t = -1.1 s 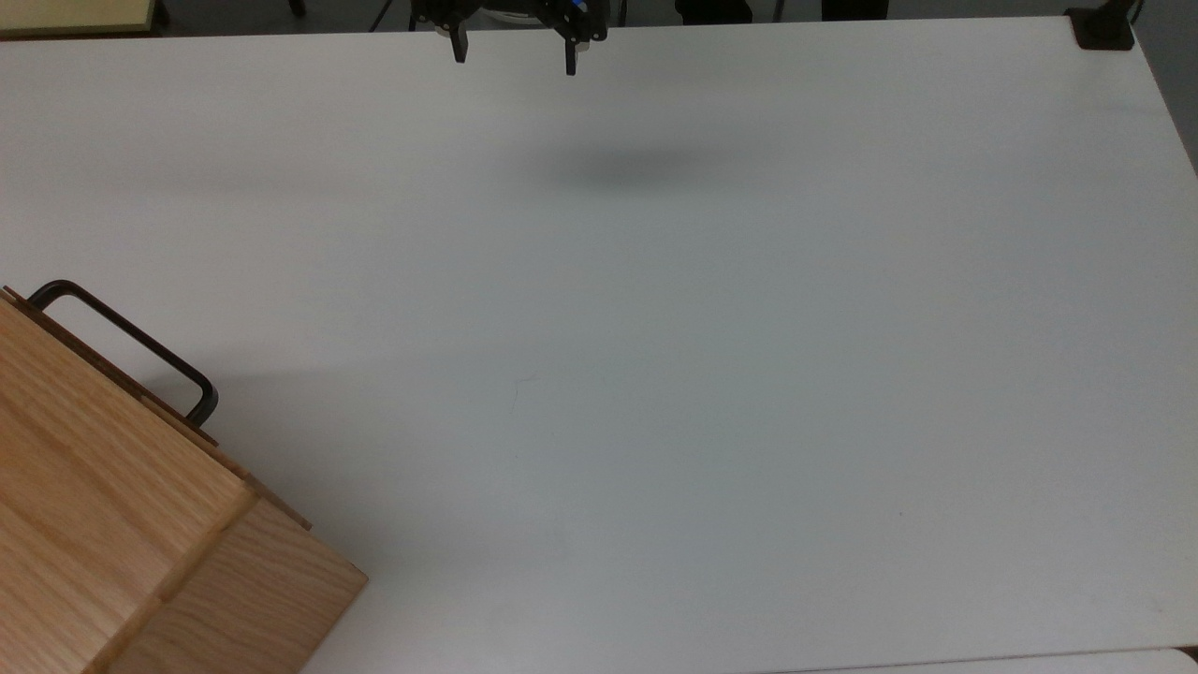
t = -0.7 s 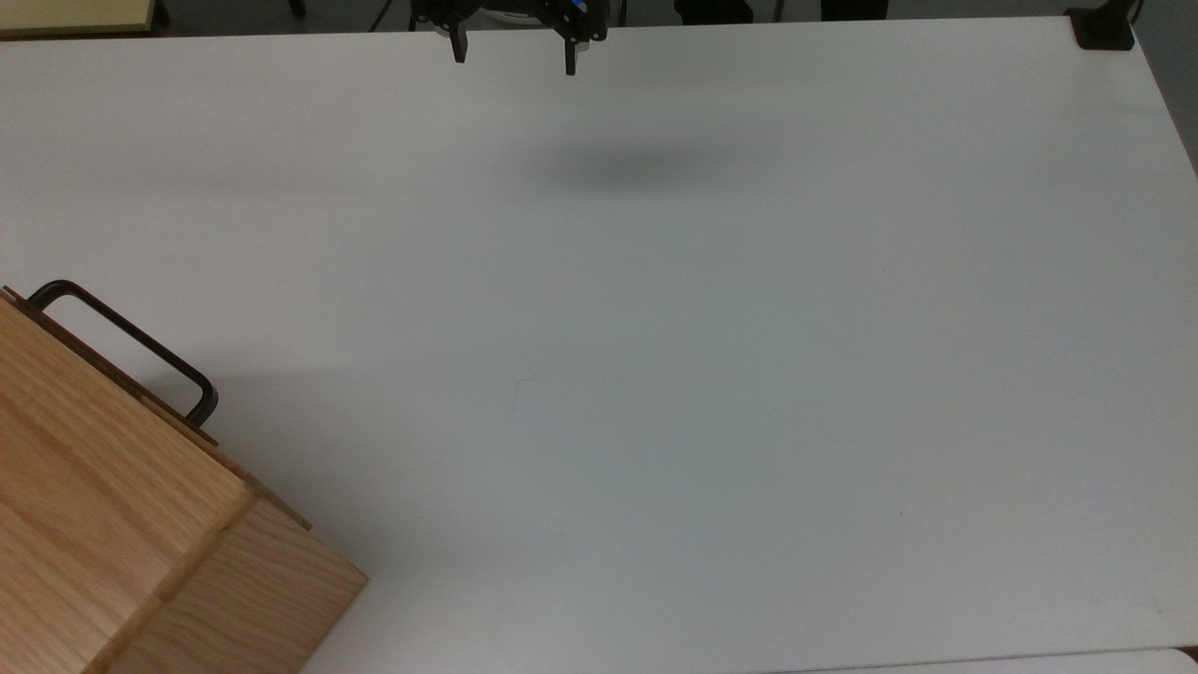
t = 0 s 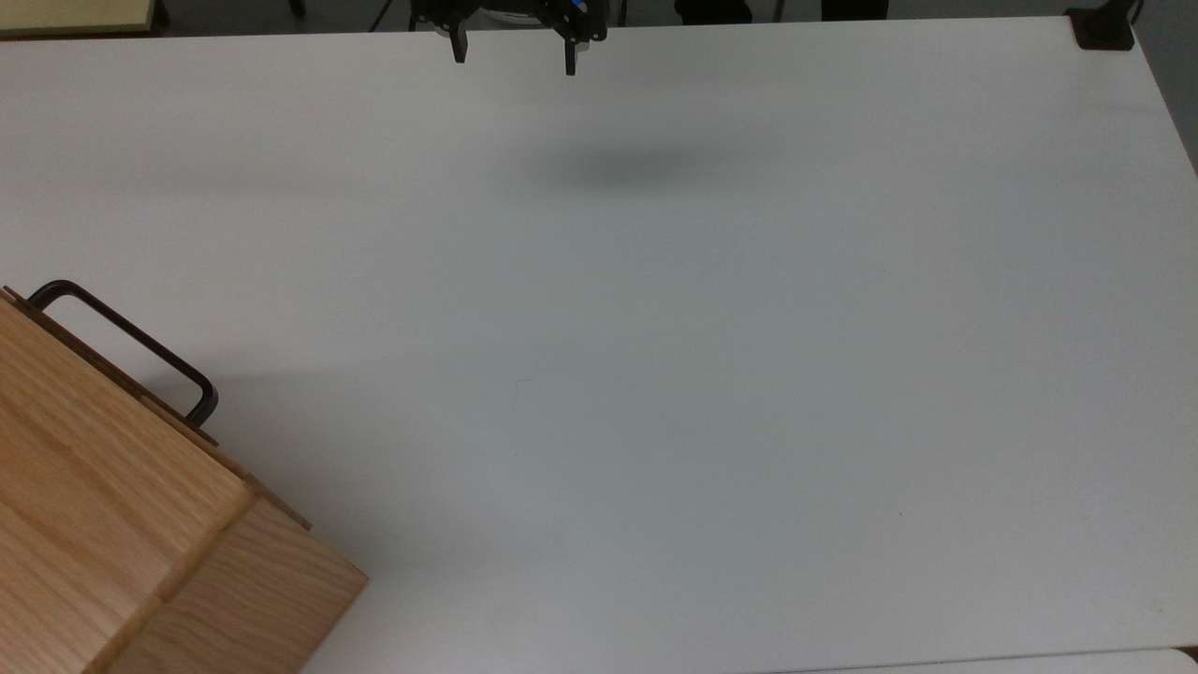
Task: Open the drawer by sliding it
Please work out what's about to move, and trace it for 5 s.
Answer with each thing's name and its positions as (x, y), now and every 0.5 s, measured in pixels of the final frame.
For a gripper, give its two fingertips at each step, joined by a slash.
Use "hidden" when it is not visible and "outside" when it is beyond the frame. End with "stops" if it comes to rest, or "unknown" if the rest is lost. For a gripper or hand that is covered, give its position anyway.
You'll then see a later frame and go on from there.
wooden drawer with black handle: (47, 464) (47, 464) (47, 464) (47, 464) (47, 464) (47, 464) (47, 464) (47, 464) (47, 464) (57, 457) (107, 408)
gripper: (468, 57)/(569, 68) (467, 67)/(569, 65) (439, 86)/(538, 62) (303, 147)/(414, 128) (229, 232)/(343, 222) (114, 276)/(229, 267) (98, 327)/(175, 313) (108, 345)/(152, 332) (117, 345)/(138, 339) (128, 340)/(148, 336) (219, 284)/(234, 281)

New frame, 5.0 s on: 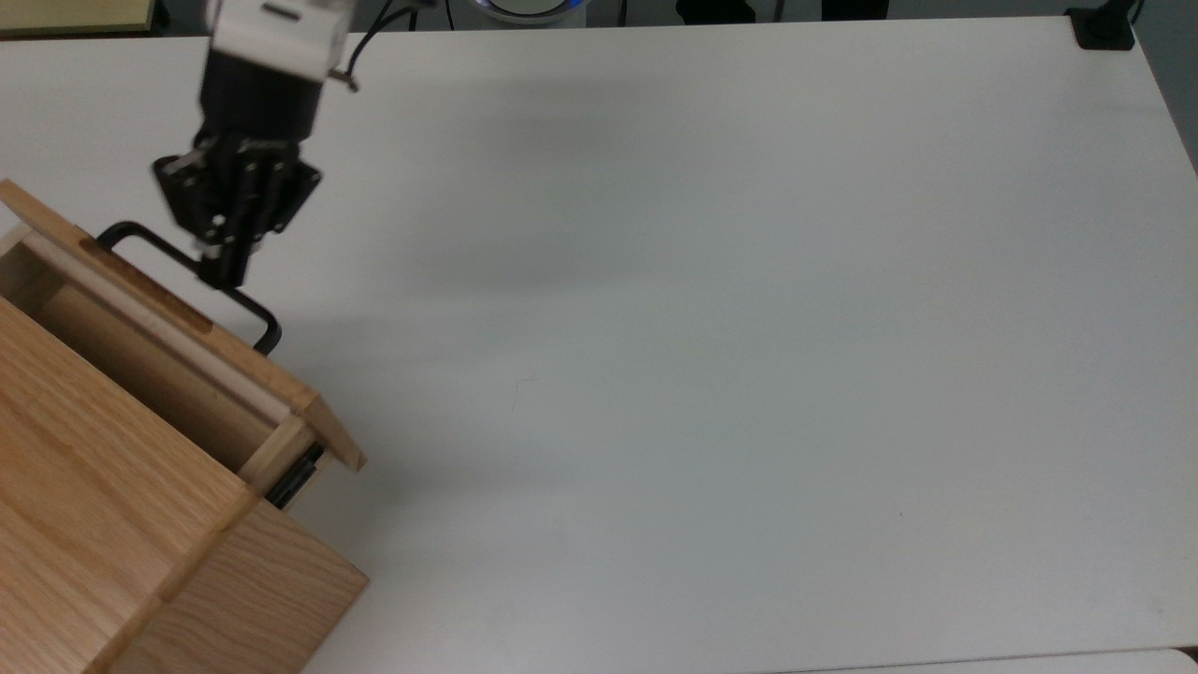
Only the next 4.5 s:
wooden drawer with black handle: (107, 408) (117, 398) (118, 397) (119, 396) (125, 391) (158, 368) (218, 326) (236, 313) stops
gripper: (214, 286)/(230, 283) (301, 255)/(302, 255) (252, 257)/(297, 250) (210, 286)/(253, 279) (218, 292)/(234, 289) (247, 269)/(263, 266) (338, 224)/(352, 221) (353, 217)/(375, 214) (373, 200)/(448, 199) (462, 106)/(553, 108)

